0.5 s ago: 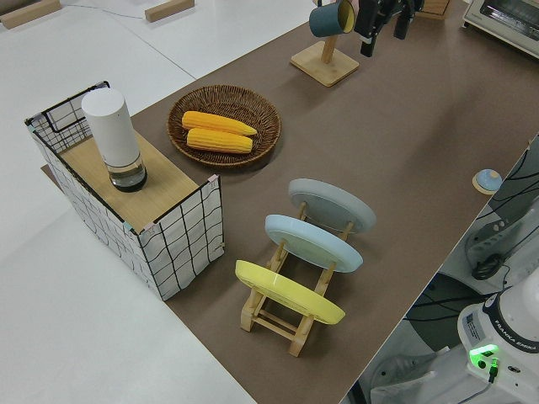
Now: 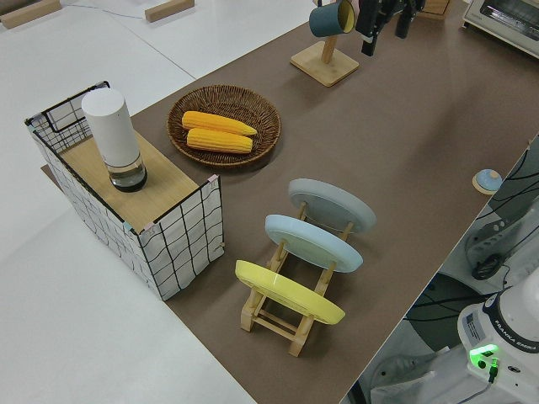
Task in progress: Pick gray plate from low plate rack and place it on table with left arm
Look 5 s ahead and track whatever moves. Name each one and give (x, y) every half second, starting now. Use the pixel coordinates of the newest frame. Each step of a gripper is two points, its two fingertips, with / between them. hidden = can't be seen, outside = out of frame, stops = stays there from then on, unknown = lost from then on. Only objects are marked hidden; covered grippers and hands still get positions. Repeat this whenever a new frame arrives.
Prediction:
gray plate: (332, 205) (332, 205) (332, 205) (332, 205) (332, 205) (332, 205) (332, 205) (336, 198) (342, 187) (348, 176) (362, 164)
black robot gripper: (367, 54)/(401, 36) (357, 73)/(389, 54) (347, 92)/(377, 72) (332, 131)/(360, 109) (317, 173)/(341, 148) (314, 190)/(334, 167) (313, 203)/(329, 183) (318, 197)/(331, 180) (326, 184)/(336, 171) (334, 170)/(340, 163) (346, 161)/(351, 155)

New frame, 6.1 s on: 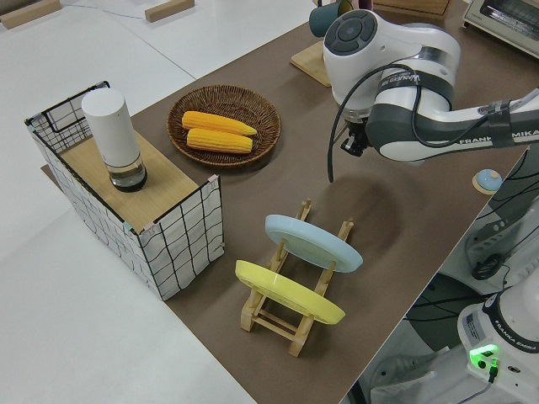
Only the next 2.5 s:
gray plate: (396, 138) hidden hidden (383, 172) stops
black robot gripper: (372, 145)/(376, 138) (368, 162)/(371, 156) (361, 172)/(369, 160) (353, 177)/(369, 158) (340, 166)/(363, 142) (324, 146)/(353, 120)

